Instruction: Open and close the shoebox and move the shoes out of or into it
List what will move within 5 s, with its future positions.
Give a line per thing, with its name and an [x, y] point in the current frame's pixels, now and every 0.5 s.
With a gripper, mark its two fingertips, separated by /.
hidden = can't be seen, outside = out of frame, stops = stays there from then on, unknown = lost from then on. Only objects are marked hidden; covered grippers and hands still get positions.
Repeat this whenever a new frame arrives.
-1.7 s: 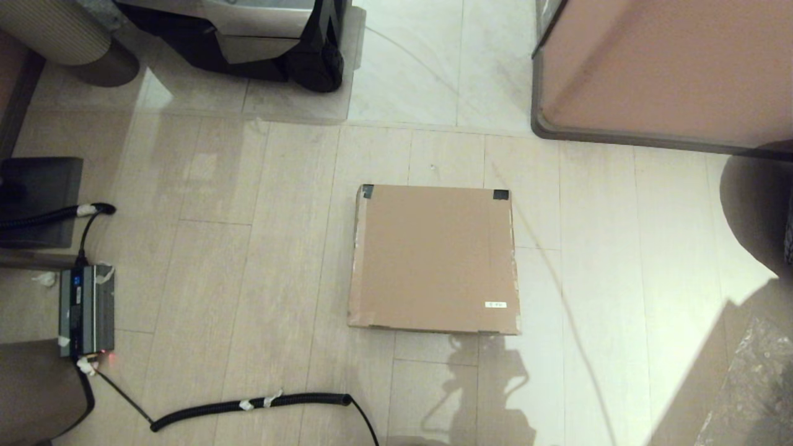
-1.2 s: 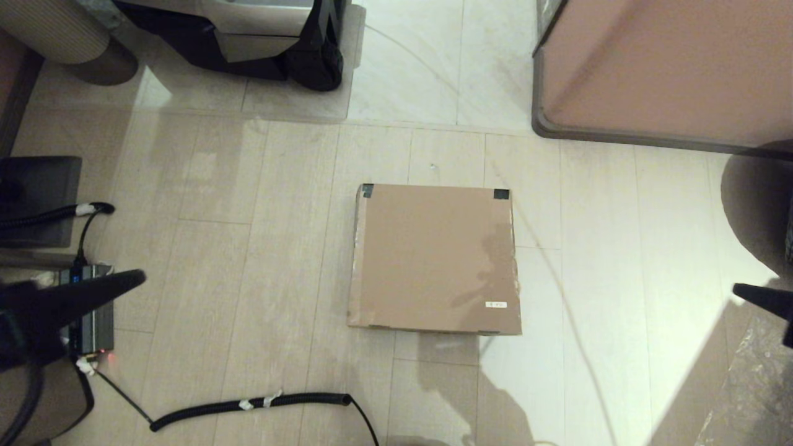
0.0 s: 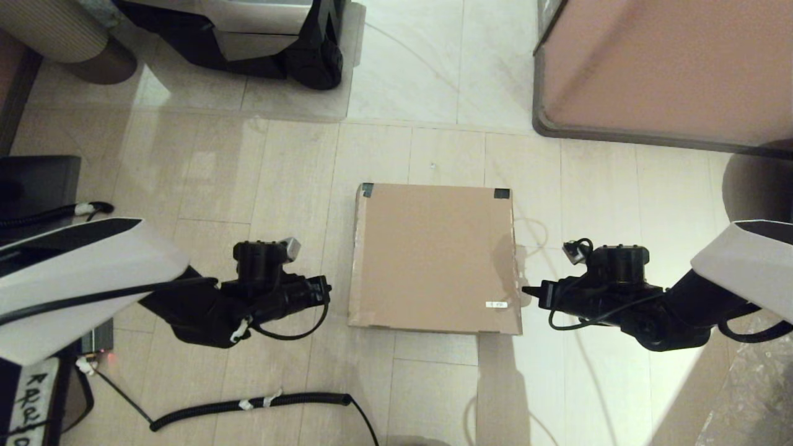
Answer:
brown cardboard shoebox: [435, 259] [435, 259] [435, 259] [434, 258] [435, 258] [439, 257] [441, 254] [440, 240] [436, 209] [431, 178] [428, 167]
robot's left gripper: [326, 292]/[328, 292] [339, 290]/[340, 290] [348, 293]/[349, 293] [348, 288]/[349, 287] [352, 280]/[353, 280] [349, 270]/[350, 269] [344, 251]/[345, 251] [331, 226]/[332, 225] [305, 190]/[307, 189] [327, 201]/[329, 200] [345, 208]/[346, 207]
robot's right gripper: [523, 287]/[524, 287] [517, 296]/[518, 296] [507, 299]/[508, 299] [503, 293]/[504, 293] [502, 291]/[503, 291] [508, 286]/[509, 287] [514, 262]/[514, 264] [516, 233]/[516, 235] [516, 200]/[516, 202] [509, 144]/[508, 145] [511, 147]/[511, 148]

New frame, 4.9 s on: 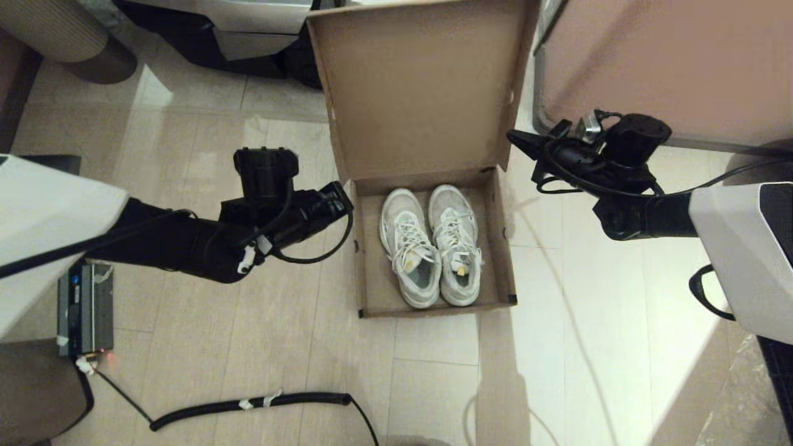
brown cardboard shoebox: [428, 155] [428, 198] [428, 198] [429, 204] [431, 211] [437, 216] [442, 221] [447, 225] stops
white sneaker: [410, 248] [410, 248] [410, 248] [408, 253] [405, 258] [410, 262] [415, 267] [420, 271] stops
white sneaker: [456, 244] [456, 244] [456, 244] [453, 254] [451, 264] [456, 268] [462, 272] [467, 276] stops
robot's left gripper: [346, 206]/[347, 206] [339, 219]/[340, 218] [331, 224]/[333, 224] [341, 220]/[342, 220] [360, 231]/[361, 231] [358, 253]/[359, 253] [357, 269]/[358, 268] [365, 280]/[366, 279] [334, 273]/[336, 273] [279, 264]/[281, 264] [255, 266]/[257, 265]
robot's right gripper: [511, 131]/[510, 132] [521, 192]/[522, 192] [524, 225]/[525, 225] [499, 238]/[500, 238] [494, 268]/[495, 268] [517, 275]/[518, 275] [534, 269]/[536, 269] [528, 262]/[529, 263] [492, 276]/[494, 276] [455, 290]/[484, 289] [435, 288]/[476, 287]

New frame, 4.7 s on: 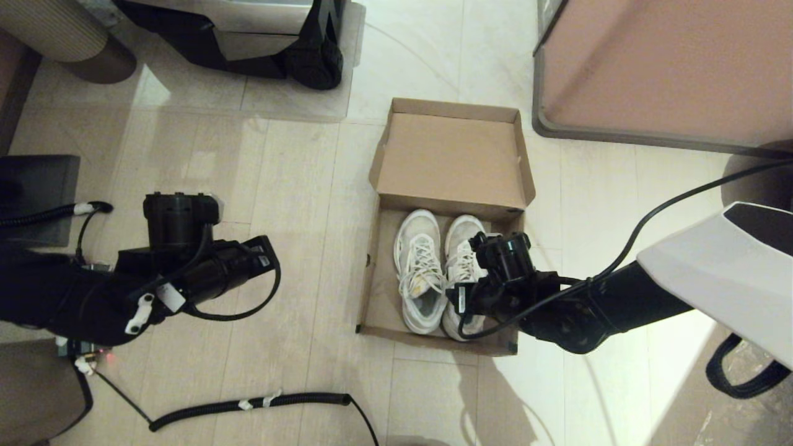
white sneaker: [420, 271] [420, 271] [420, 271] [420, 271] [420, 271] [418, 271] [416, 268] [426, 256] [455, 236] [548, 220] [626, 218]
white sneaker: [467, 276] [467, 276] [467, 276] [467, 276] [464, 276] [463, 273] [467, 269] [486, 258] [527, 241] [625, 230] [709, 232]
robot's left gripper: [263, 259]/[265, 258] [253, 268]/[254, 268] [245, 272]/[246, 271] [239, 275]/[241, 274] [224, 288]/[226, 288] [204, 291]/[206, 290] [198, 293]/[200, 293] [201, 306]/[203, 305] stops
robot's right gripper: [446, 290]/[482, 289] [429, 290]/[471, 289] [419, 295]/[462, 293] [419, 294]/[462, 292] [432, 293]/[449, 292] [444, 288]/[452, 288] [439, 276]/[448, 275] [452, 266]/[462, 266] [492, 251]/[504, 251] [592, 233]/[604, 235] [680, 232]/[695, 235]

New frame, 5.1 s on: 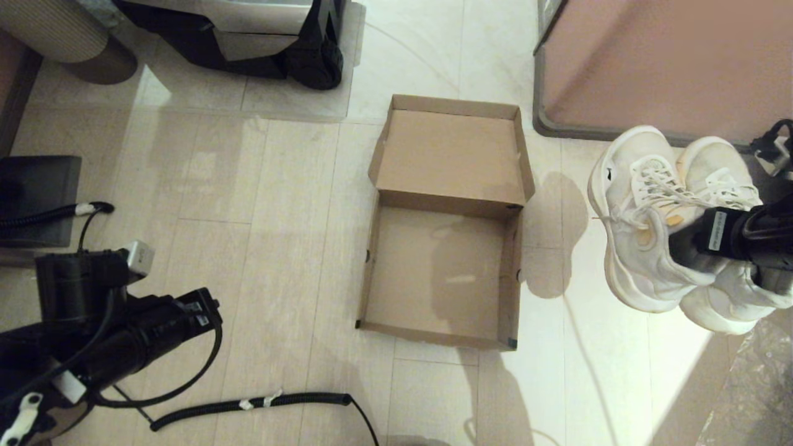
white sneaker: [644, 218] [660, 219] [672, 218] [672, 225] [681, 225] [690, 216] [643, 207] [609, 227] [596, 231] [605, 241] [622, 253]
white sneaker: [730, 233] [744, 235] [756, 233] [756, 236] [764, 239] [765, 230] [709, 212] [661, 230] [642, 239] [656, 250] [682, 262]
robot's left gripper: [207, 309]/[209, 308] [215, 310]/[217, 309] [227, 318]/[228, 317] [228, 318]/[230, 318] [234, 311]/[235, 310] [243, 303]/[245, 303] stops
robot's right gripper: [693, 234]/[707, 237] [711, 235]/[726, 238] [728, 235]/[744, 239] [731, 241]/[747, 243] [737, 242]/[752, 245] [744, 232]/[758, 234] [688, 217]/[699, 219] [645, 236]/[654, 237] [621, 251]/[629, 252] [626, 251]/[634, 251] [652, 251]/[661, 252]

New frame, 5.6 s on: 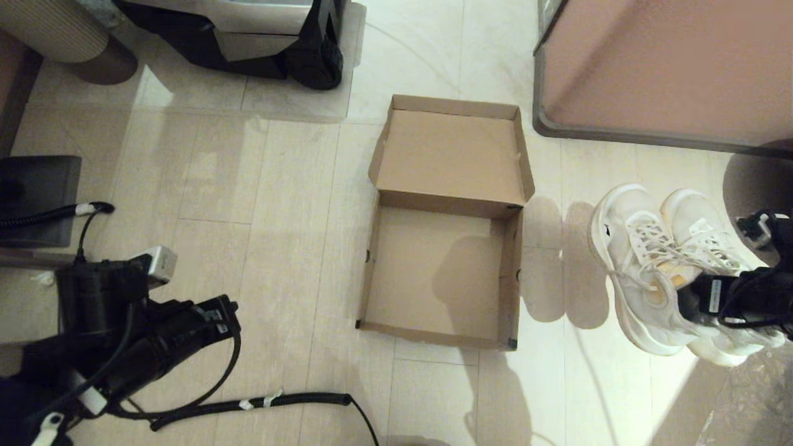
white sneaker: [643, 268] [654, 285] [663, 302] [661, 316] [642, 308] [599, 261] [576, 245] [574, 255] [590, 268] [616, 274] [623, 298]
white sneaker: [714, 276] [729, 295] [742, 313] [742, 326] [716, 318] [659, 268] [625, 251] [621, 261] [646, 275] [683, 280] [690, 302]
robot's left gripper: [228, 310]/[230, 309] [217, 323]/[219, 322] [207, 332]/[209, 331] [182, 370]/[185, 369] [166, 372]/[169, 372] [167, 347]/[170, 347] [174, 353]/[176, 353] [175, 355]/[178, 354] [170, 367]/[172, 367] [169, 379]/[171, 378] [171, 378]/[174, 378]
robot's right gripper: [695, 283]/[708, 284] [717, 305]/[731, 307] [727, 324]/[741, 326] [730, 342]/[745, 344] [699, 326]/[712, 327] [640, 270]/[650, 271] [604, 256]/[612, 257] [601, 266]/[609, 267] [627, 279]/[637, 280] [672, 284]/[683, 285] [676, 310]/[688, 311]

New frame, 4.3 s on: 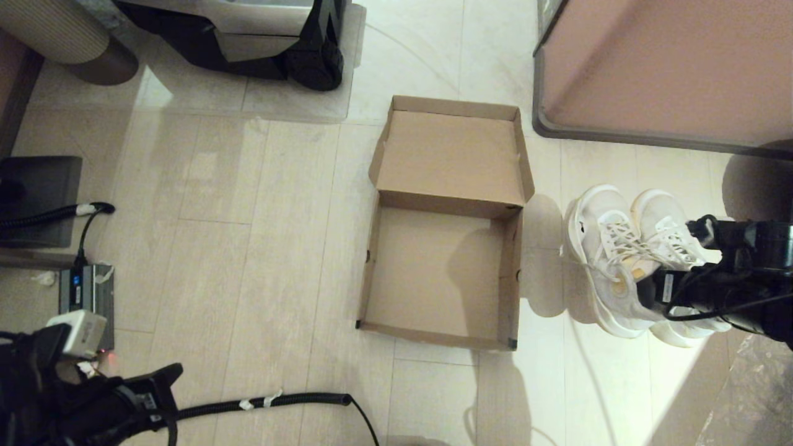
white sneaker: [611, 260] [627, 301] [610, 284] [590, 262] [575, 247] stops
white sneaker: [677, 268] [696, 305] [670, 289] [640, 269] [619, 254] stops
robot's left gripper: [169, 371]/[171, 370] [169, 381]/[171, 381] [173, 362]/[175, 362] [168, 366]/[171, 366] [166, 370]/[168, 369] [168, 373]/[170, 372] [197, 342]/[199, 342] [241, 328]/[243, 328] [259, 318]/[260, 319] [281, 300]/[282, 300] [299, 304]/[301, 304]
robot's right gripper: [657, 275]/[668, 276] [683, 316]/[695, 317] [644, 277]/[654, 278] [606, 261]/[615, 262] [593, 265]/[625, 268] [611, 251]/[657, 255] [642, 264]/[704, 272] [687, 283]/[769, 295] [723, 312]/outside [704, 318]/outside [661, 272]/[735, 282]

